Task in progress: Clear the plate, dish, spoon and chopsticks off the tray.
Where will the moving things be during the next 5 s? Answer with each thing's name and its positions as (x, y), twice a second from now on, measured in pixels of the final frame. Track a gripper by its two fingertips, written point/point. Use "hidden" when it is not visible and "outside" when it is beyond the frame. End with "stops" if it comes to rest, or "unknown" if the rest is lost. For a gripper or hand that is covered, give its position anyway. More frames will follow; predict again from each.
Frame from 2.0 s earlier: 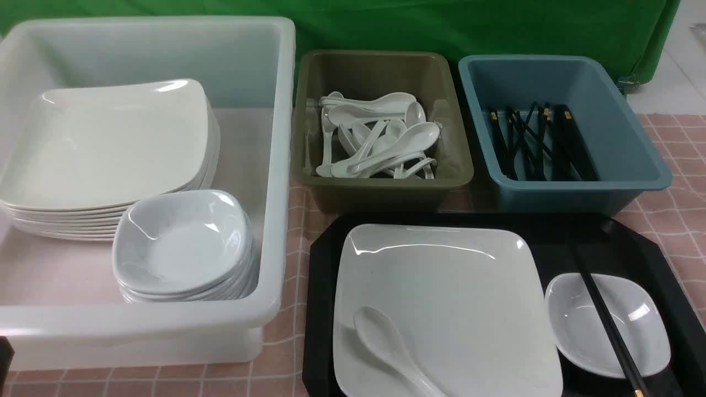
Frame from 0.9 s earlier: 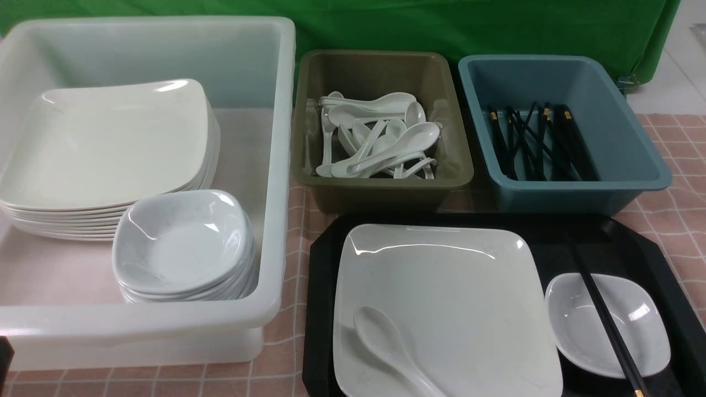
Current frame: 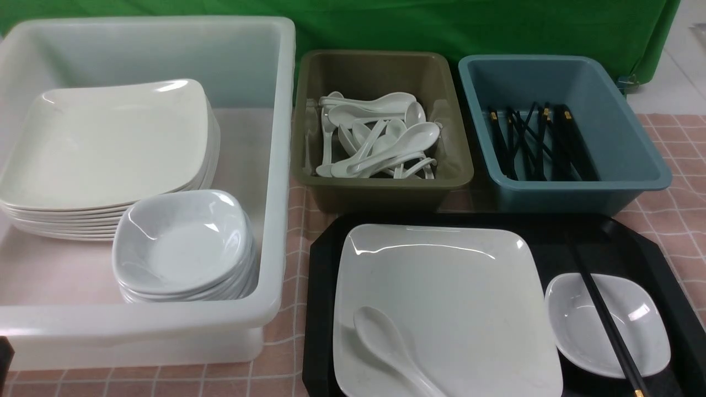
black chopsticks: (607, 320) (607, 320) (607, 320) (607, 320) (607, 320) (624, 324) (630, 150) (593, 69) (534, 116) (510, 149) (510, 149)
robot's right gripper: outside outside (684, 343)/(699, 344) (605, 333)/(638, 327) (596, 338)/(622, 332) (613, 350)/(626, 347) (613, 150)/(628, 148) (584, 52)/(598, 54) (546, 113)/(572, 116) (632, 301)/(635, 300) outside

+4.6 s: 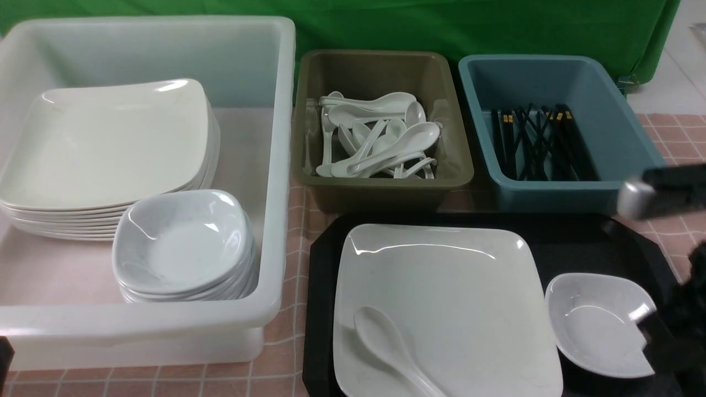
white soup spoon: (397, 355) (397, 355) (397, 355) (397, 355) (397, 355) (397, 355) (397, 355) (397, 355) (410, 355) (436, 121) (378, 62)
robot's left gripper: outside outside (21, 330)/(21, 329) (69, 300)/(70, 299) (285, 353)/(286, 353) (385, 384)/(393, 389) (419, 353)/outside (431, 363)/outside (430, 377)/(429, 381) (452, 117)/(455, 120) (393, 23)/(397, 23)
robot's right gripper: (652, 347)/(655, 346) outside outside outside outside stops

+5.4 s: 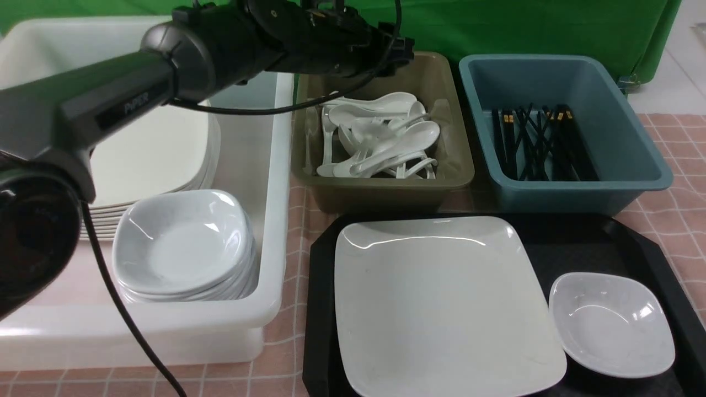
small white dish: (611, 324) (611, 324) (611, 324) (611, 324) (611, 324) (613, 324) (631, 336) (653, 307) (472, 225) (212, 226) (181, 236)
robot's left gripper: (380, 60)/(410, 59) (364, 26)/(366, 27) (242, 140)/(243, 140) (196, 256)/(197, 257) (119, 204)/(120, 203) (119, 202)/(121, 202) (119, 202)/(122, 201) (121, 201)/(123, 201) (99, 183)/(101, 182) (17, 158)/(19, 156) (16, 157)/(19, 156)
robot's right gripper: outside outside outside outside (598, 393)/(628, 352) (591, 392)/(611, 352) (603, 374)/(610, 361) (631, 315)/(637, 308) (490, 230)/(495, 221) (204, 246)/(208, 235) (183, 267)/(187, 248)

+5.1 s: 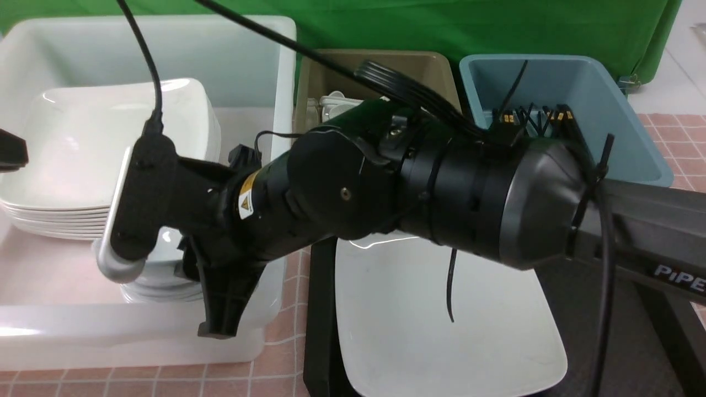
robot's left gripper: (16, 156)/(18, 155) (16, 156)/(18, 155) (91, 158)/(93, 157) (290, 179)/(292, 179) (364, 199)/(367, 199) (341, 253)/(344, 254) (332, 307)/(335, 307) outside outside (353, 381)/(398, 364) (405, 371)/(409, 370)
robot's right gripper: (183, 273)/(189, 246) (211, 270)/(219, 212) (548, 100)/(550, 95) outside outside outside outside outside stops

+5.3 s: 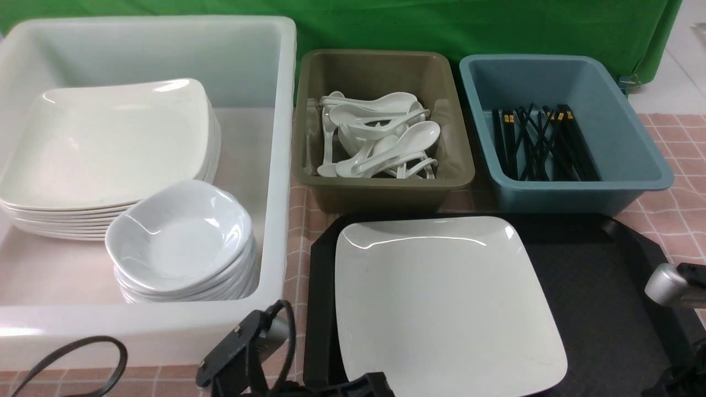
small white dish: (179, 236) (179, 236) (179, 234) (179, 234) (179, 234) (179, 234) (179, 234) (158, 232) (124, 245) (107, 253) (110, 253)
white square plate: (446, 309) (446, 309) (446, 309) (474, 303) (492, 296) (504, 294) (526, 303) (517, 303) (520, 265) (541, 221) (416, 122)
black tray: (507, 320) (507, 320) (507, 320) (522, 318) (532, 316) (540, 316) stops
large white plastic tub: (132, 187) (132, 187) (132, 186) (132, 185) (132, 185) (132, 185) (132, 185) (120, 184) (105, 189) (97, 193) (97, 193)
robot's left gripper: outside outside outside/(393, 388) (428, 386)/(453, 369) (414, 351)/(438, 336) (418, 349)/(441, 334) (430, 351)/(433, 350) (419, 332)/(421, 331) (386, 254)/(387, 252) (403, 253)/(405, 251) (317, 92)/(319, 90)
robot's right gripper: outside outside outside outside outside outside outside (636, 378)/(650, 376) (690, 296)/outside (696, 297)/outside (697, 297)/outside

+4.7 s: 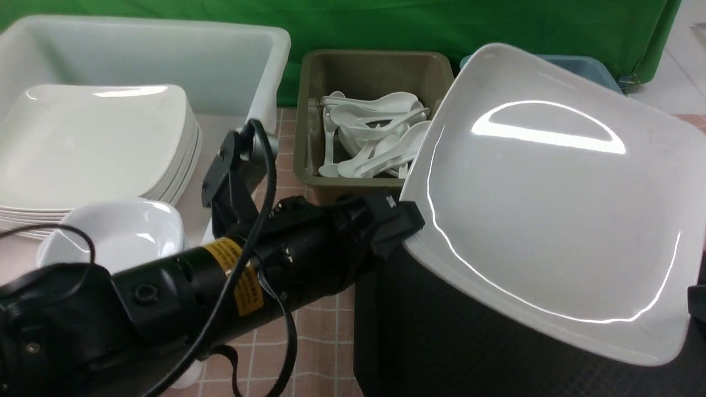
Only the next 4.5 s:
white square plate: (556, 205) (322, 66) (64, 53) (69, 82) (74, 110) (77, 125) (79, 137) stops
robot's left gripper: (411, 216)/(413, 214) (171, 25)/(174, 22) outside outside outside outside (105, 117)/(106, 117) (162, 100)/(162, 100) stops
robot's right gripper: (696, 297)/outside (697, 297)/outside (692, 308)/outside (692, 306)/outside (692, 306)/outside (692, 306)/outside outside outside outside outside

